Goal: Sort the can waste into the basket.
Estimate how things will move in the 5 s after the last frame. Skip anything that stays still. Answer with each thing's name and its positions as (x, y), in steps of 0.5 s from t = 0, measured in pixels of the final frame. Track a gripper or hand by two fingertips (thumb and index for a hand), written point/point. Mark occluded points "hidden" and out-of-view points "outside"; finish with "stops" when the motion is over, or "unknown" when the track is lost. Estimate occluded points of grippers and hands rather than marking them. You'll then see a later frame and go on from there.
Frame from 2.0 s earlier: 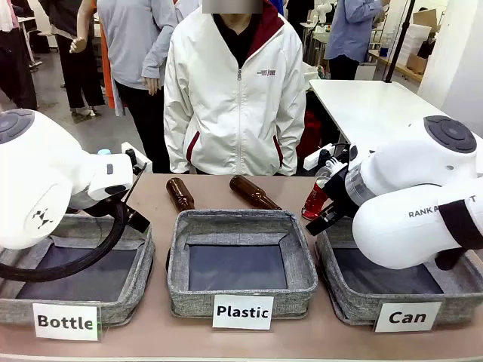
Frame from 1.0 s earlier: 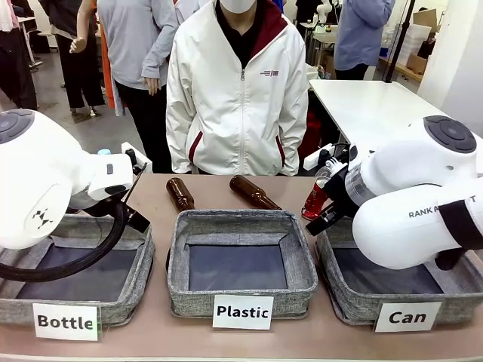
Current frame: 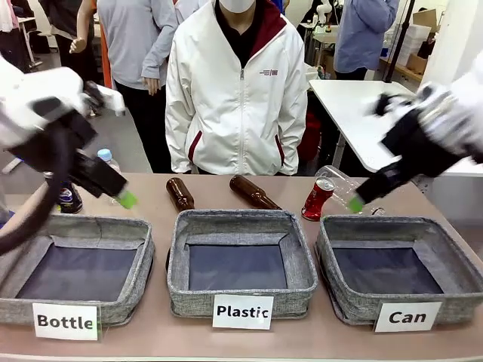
large clear plastic bottle: (350, 193) (350, 193) (350, 193) (350, 193) (350, 193) (350, 193) (350, 193) (352, 193) (349, 159) (280, 173) (250, 257)
hand on the right: outside outside outside outside (300, 178)/(311, 179) (346, 154)/(352, 151) (329, 177)/(358, 184) (328, 179)/(360, 186) (325, 154)/(356, 150) (270, 166)/(294, 188) (246, 235)/(261, 243)
robot's left gripper: (126, 204)/(100, 194) outside outside outside outside outside (4, 178)/(2, 176) (22, 188)/(20, 172) (21, 192)/(20, 177) (27, 186)/(24, 172) (43, 187)/(41, 172)
robot's right gripper: (382, 195)/(356, 205) outside outside outside outside stops

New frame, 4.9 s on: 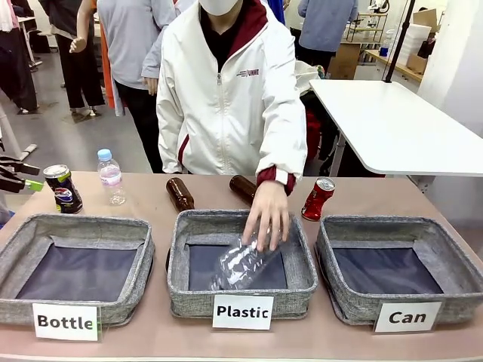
black Pepsi can: (63, 190) (65, 189) (65, 189) (64, 190) (65, 190) (63, 186) (60, 181) hidden hidden (31, 145) (85, 146)
small water bottle with blue cap: (112, 178) (112, 178) (112, 178) (112, 178) (112, 178) (112, 178) (112, 178) (112, 178) (115, 175) (144, 174) (191, 215)
hand on the left: outside outside outside outside outside outside (172, 167)/(163, 169) (137, 158)/(120, 154) (129, 170)/(110, 176) (153, 178)/(136, 188) (199, 214)/(197, 225)
hand on the right: (244, 243)/(260, 250) (251, 201)/(261, 210) (254, 161)/(260, 167) outside outside outside outside outside outside outside outside
robot's left gripper: (41, 187)/(39, 172) (53, 186)/(53, 170) (56, 192)/(58, 177) (63, 195)/(68, 180) (74, 190)/(75, 187) (73, 193)/(76, 186) (55, 161)/(56, 157) outside outside (52, 150)/(70, 141) (179, 154)/(193, 143)

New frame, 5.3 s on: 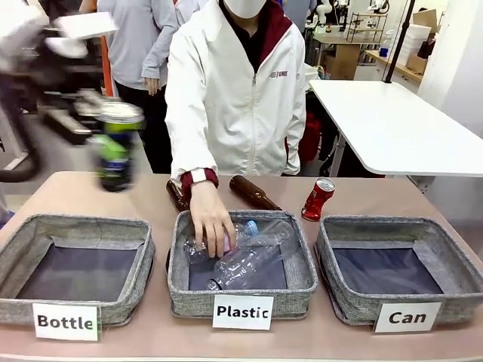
black Pepsi can: (118, 147) hidden hidden (211, 165) (331, 190) (406, 210) (408, 217) (380, 265) (368, 264) (376, 266) (380, 267)
brown glass bottle: (255, 195) (255, 195) (255, 195) (255, 195) (255, 195) (255, 195) (255, 195) (255, 195) (255, 195) (252, 189) (184, 185)
hand on the left: (226, 235)/(233, 247) (211, 200)/(220, 203) outside outside outside outside outside outside (255, 193)/(262, 204) (252, 187)/(260, 196) (191, 181)/(188, 189)
robot's left gripper: (121, 158)/(138, 150) outside outside (228, 177)/(235, 166) (375, 171)/(371, 159) (425, 228)/(420, 214) (424, 235)/(418, 215) (424, 238)/(417, 214) (414, 222)/(403, 198) (290, 127)/(286, 127) (57, 123)/(83, 145)
robot's right gripper: outside outside outside outside outside outside outside outside outside outside (449, 221)/(461, 177)

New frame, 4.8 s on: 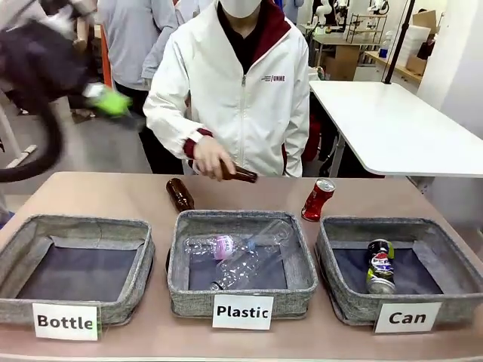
brown glass bottle: (223, 170) (127, 209) (113, 262) stops
brown glass bottle: (182, 198) (182, 198) (182, 198) (182, 198) (182, 198) (182, 198) (182, 198) (182, 198) (182, 198) (175, 198) (142, 198)
hand on the left: (225, 166)/(234, 173) (140, 204)/(118, 213) (127, 259)/(98, 280) (171, 167)/(163, 177) outside outside outside (193, 173)/(186, 177) (196, 164)/(190, 168) (187, 180)/(178, 185) (155, 189)/(138, 193)
robot's left gripper: (133, 109)/(149, 123) outside/(15, 170) outside outside outside outside/(18, 209) (6, 198)/(29, 213) stops
robot's right gripper: outside (415, 221)/(423, 174) (422, 218)/(430, 171) (422, 218)/(430, 171) (422, 218)/(430, 171) (422, 218)/(430, 171) (422, 217)/(430, 172) (401, 188)/(397, 184) (385, 190)/(380, 199) (371, 187)/(375, 201) (348, 184)/(356, 200)

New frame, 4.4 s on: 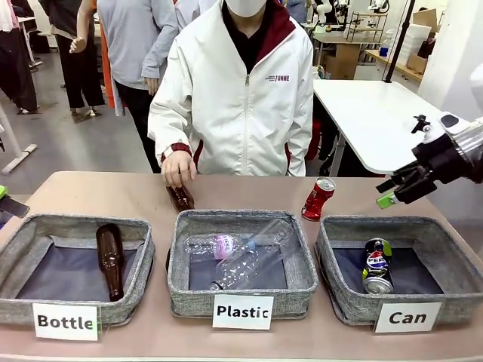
brown glass bottle: (182, 198) (149, 198) (115, 198) (70, 235) (78, 264) stops
dented red soda can: (318, 199) (318, 199) (318, 199) (318, 199) (318, 199) (318, 199) (316, 197) (355, 199) (393, 200) (418, 207) (422, 221)
hand on the left: (193, 179)/(186, 184) (161, 187)/(146, 191) (129, 195)/(106, 198) (86, 230)/(51, 238) (93, 262)/(61, 280) (113, 177)/(101, 182) outside outside outside outside outside
robot's left gripper: (2, 197)/(27, 212) (2, 196)/(27, 211) (2, 196)/(27, 211) outside outside outside outside outside/(6, 235) stops
robot's right gripper: (378, 191)/(378, 203) (352, 183)/(360, 199) (332, 193)/(339, 209) (319, 194)/(326, 210) (312, 192)/(317, 207) (307, 199)/(308, 201) (308, 198)/(308, 200) (315, 182)/(317, 186) (375, 171)/(378, 177) (410, 218)/(416, 226) (416, 230)/(423, 238)

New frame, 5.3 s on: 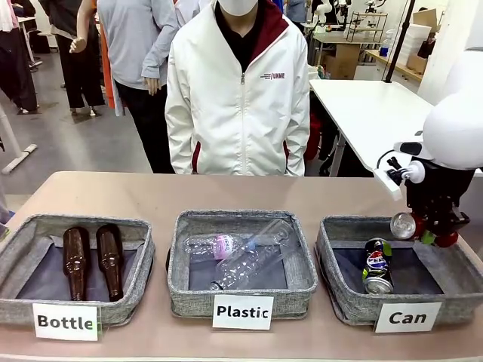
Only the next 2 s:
black Pepsi can: (377, 267) (368, 266) (362, 265) stops
dented red soda can: (424, 230) (413, 248) (405, 262) stops
robot's right gripper: (410, 220)/(433, 246) (411, 221)/(432, 244) (389, 192)/(405, 209) (370, 175)/(371, 164) (369, 177)/(369, 167)

